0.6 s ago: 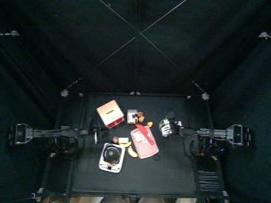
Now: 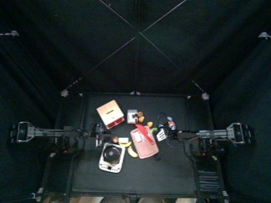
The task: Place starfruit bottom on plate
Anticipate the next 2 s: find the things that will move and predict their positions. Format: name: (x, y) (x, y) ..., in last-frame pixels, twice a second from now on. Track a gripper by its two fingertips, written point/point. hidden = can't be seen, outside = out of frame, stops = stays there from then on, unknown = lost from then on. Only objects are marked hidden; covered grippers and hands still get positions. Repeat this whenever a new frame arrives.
left gripper: (113, 139)/(113, 135) (118, 141)/(118, 137) stops
right gripper: (152, 132)/(153, 129) (144, 140)/(145, 137) (142, 147)/(141, 145) stops

